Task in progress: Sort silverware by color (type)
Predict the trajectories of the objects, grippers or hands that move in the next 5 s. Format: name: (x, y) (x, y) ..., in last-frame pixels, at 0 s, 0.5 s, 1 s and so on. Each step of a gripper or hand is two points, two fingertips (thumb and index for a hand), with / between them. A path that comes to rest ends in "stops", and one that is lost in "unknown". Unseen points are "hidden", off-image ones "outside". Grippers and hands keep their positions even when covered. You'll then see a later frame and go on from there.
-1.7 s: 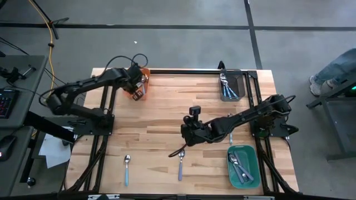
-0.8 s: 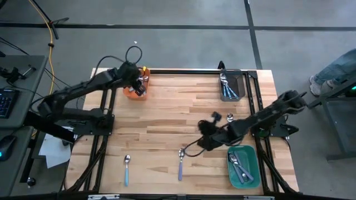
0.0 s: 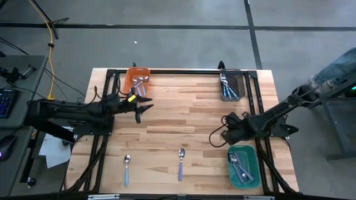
light blue handled spoon: (230, 129) (231, 129) (231, 128) (231, 116) (231, 100) (232, 82) (230, 85) stops
robot's left gripper: (153, 100)/(154, 104) (153, 105)/(154, 110) stops
robot's right gripper: (229, 124)/(229, 124) (230, 124)/(234, 123) (229, 124)/(233, 124) (227, 124)/(227, 124) (227, 94)/(227, 94) (229, 77)/(229, 77) (227, 81)/(227, 81) (227, 84)/(228, 83) (221, 87)/(224, 85) (195, 127)/(196, 124) (183, 153)/(183, 148)

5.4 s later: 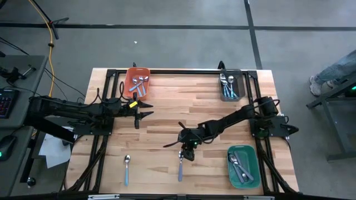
purple handled spoon: (181, 164) (181, 165) (181, 169) (200, 162) (234, 166) (237, 168) stops
robot's left gripper: (153, 107)/(154, 112) (153, 107)/(154, 112) (153, 107)/(154, 112) (153, 107)/(154, 112) (153, 107)/(154, 112) (153, 107)/(154, 112) (153, 108)/(154, 112) (153, 117)/(153, 122) (148, 133)/(147, 134) (134, 149)/(134, 150) (124, 166)/(125, 167)
robot's right gripper: (181, 154)/(181, 149) (181, 156)/(182, 152) (182, 155)/(182, 155) (200, 150)/(200, 150) (238, 151)/(238, 151) (242, 151)/(242, 151) (237, 153)/(237, 151) (217, 140)/(217, 140) (192, 131)/(192, 131) (191, 126)/(191, 126) (190, 124)/(190, 124)

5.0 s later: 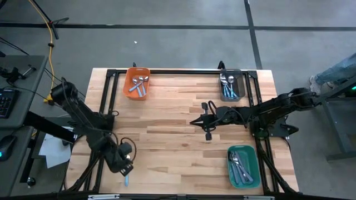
light blue handled spoon: (127, 170) (127, 170) (127, 170) (128, 168) (128, 163) (130, 153) (138, 124) (140, 90) (140, 85) (138, 84) (136, 85)
robot's left gripper: (124, 166)/(125, 167) (124, 164)/(129, 167) (124, 161)/(129, 164) (125, 160)/(130, 162) (125, 158)/(128, 160) (133, 152)/(133, 152) (141, 121)/(141, 121) (139, 87)/(139, 87) (139, 79)/(139, 79) (141, 81)/(141, 81) (141, 77)/(143, 78)

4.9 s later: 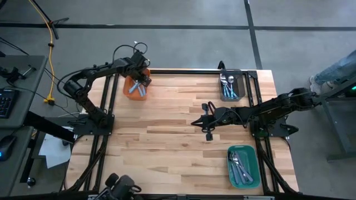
robot's left gripper: (141, 78)/(143, 80) (147, 77)/(148, 78) (154, 93)/(154, 93) (155, 105)/(155, 105) (154, 107)/(154, 107) (151, 109)/(151, 109) (146, 109)/(146, 109) (140, 106)/(140, 106) (139, 103)/(139, 103) (139, 98)/(139, 98) (140, 98)/(140, 98)
robot's right gripper: (191, 124)/(191, 124) (190, 116)/(190, 116) (194, 106)/(194, 106) (212, 108)/(212, 108) (221, 108)/(221, 108) (225, 107)/(225, 107) (225, 107)/(225, 107) (225, 106)/(225, 106) (227, 102)/(227, 102) (226, 98)/(226, 98) (226, 98)/(226, 98)

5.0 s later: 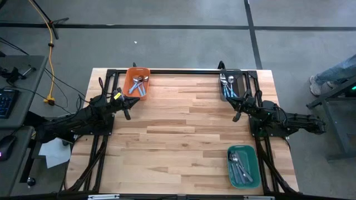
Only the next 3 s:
human hand: outside outside (14, 170)/(5, 161) (12, 155)/(5, 145) (12, 150)/(4, 140) stops

